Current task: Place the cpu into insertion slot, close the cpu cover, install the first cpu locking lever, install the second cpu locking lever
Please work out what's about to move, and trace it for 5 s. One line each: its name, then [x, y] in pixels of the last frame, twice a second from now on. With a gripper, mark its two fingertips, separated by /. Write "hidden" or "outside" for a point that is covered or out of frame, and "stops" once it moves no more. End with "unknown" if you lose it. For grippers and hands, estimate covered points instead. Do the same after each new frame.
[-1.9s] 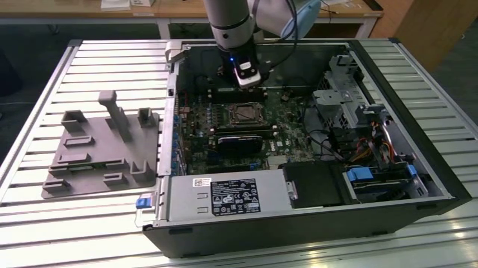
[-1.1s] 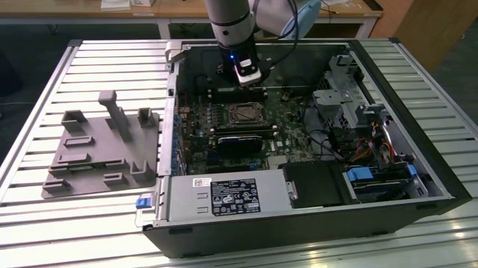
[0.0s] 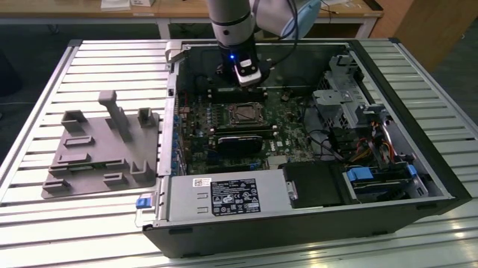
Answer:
gripper: [248, 99]/[248, 99] [246, 102]/[246, 102] [246, 104]/[246, 104] [247, 107]/[247, 107] [247, 110]/[247, 110] [247, 112]/[247, 112] [247, 114]/[247, 114] [244, 115]/[244, 115] [244, 115]/[244, 115] [246, 114]/[246, 114] [249, 114]/[249, 114]

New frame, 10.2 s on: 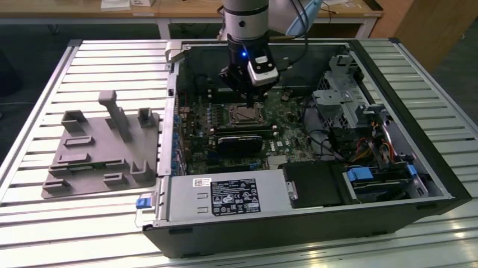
gripper: [251, 109]/[251, 109] [252, 111]/[251, 111] [252, 113]/[252, 113] [252, 115]/[252, 115] [251, 116]/[251, 116] [250, 117]/[250, 117] stops

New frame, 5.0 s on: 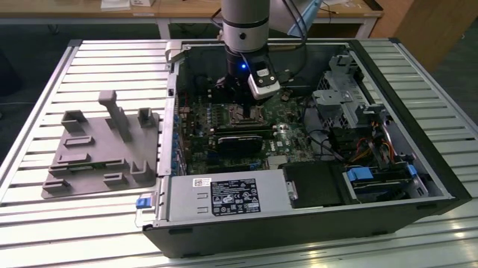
gripper: [247, 119]/[247, 119] [247, 120]/[247, 120] [246, 119]/[246, 119] [245, 121]/[245, 121] [244, 122]/[244, 121] [243, 123]/[243, 123] [242, 124]/[242, 124] [241, 125]/[241, 125] stops

